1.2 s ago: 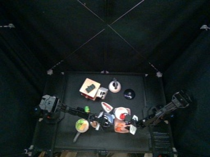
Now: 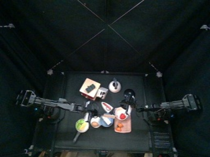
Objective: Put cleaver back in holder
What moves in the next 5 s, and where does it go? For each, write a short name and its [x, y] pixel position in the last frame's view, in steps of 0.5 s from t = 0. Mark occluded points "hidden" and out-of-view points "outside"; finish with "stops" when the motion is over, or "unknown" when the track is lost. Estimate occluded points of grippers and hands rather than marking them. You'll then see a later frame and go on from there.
wooden toy cleaver: [108, 116] [100, 105] [94, 96] [92, 94] [92, 95] stops
robot's left gripper: [97, 114] [90, 104] [84, 95] [84, 96] [86, 98] [87, 98] [88, 99] [88, 98] stops
robot's right gripper: [121, 104] [117, 97] [111, 92] [110, 90] [109, 90] [109, 90] stops

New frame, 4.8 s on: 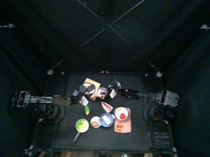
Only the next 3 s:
wooden toy cleaver: [94, 95] [94, 95] [96, 94] [97, 94] stops
robot's left gripper: [89, 97] [89, 97] [91, 96] [92, 95] [95, 94] [96, 94] [95, 93]

